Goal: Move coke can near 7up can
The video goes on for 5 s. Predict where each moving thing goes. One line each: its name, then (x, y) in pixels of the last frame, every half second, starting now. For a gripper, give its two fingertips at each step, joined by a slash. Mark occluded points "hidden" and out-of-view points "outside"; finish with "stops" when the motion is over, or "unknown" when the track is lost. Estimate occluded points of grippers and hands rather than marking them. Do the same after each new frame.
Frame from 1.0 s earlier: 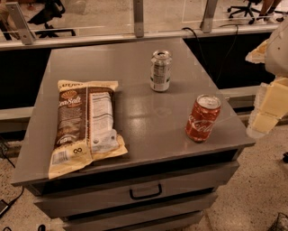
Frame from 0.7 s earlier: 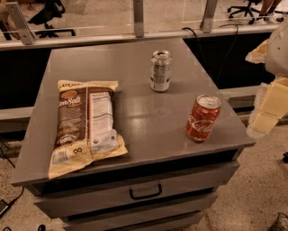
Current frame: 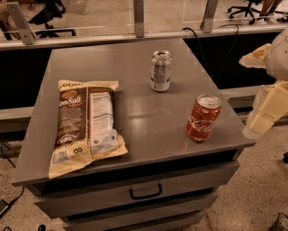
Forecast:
red Coca-Cola can: (203, 118) (203, 118) (203, 118) (203, 118) (202, 119) (202, 118) (202, 115) (196, 101) (191, 87) (190, 79) (190, 77)
white gripper with yellow fingers: (240, 62)/(248, 135) (224, 71)/(231, 135) (209, 80)/(214, 135) (197, 89)/(199, 132) (193, 99)/(191, 122) (192, 98)/(191, 121) (192, 96)/(190, 119) (187, 81)/(184, 103) (182, 67)/(179, 87) (182, 60)/(178, 80) (182, 59)/(179, 78)

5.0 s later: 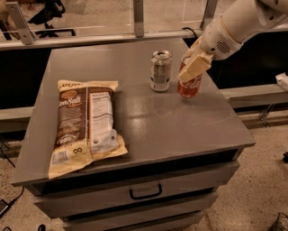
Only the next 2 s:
white gripper with yellow fingers: (182, 59)/(179, 78) (182, 60)/(178, 79) (187, 56)/(181, 81) (194, 49)/(185, 83) (201, 42)/(189, 86)

